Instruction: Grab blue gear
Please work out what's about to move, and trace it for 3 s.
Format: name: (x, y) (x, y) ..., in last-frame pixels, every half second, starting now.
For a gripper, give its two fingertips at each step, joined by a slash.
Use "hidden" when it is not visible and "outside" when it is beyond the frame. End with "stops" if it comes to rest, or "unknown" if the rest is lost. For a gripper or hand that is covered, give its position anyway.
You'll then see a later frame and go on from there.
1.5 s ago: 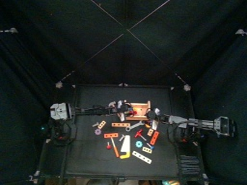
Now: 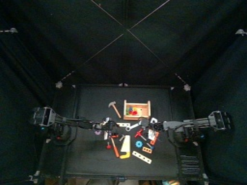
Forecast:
robot's left gripper: (121, 127)/(120, 136) (117, 129)/(116, 138) (114, 130)/(113, 138) stops
robot's right gripper: (142, 137)/(143, 129) (142, 143)/(142, 134) (139, 148)/(140, 138) (138, 149)/(139, 140) (137, 150)/(138, 141) stops

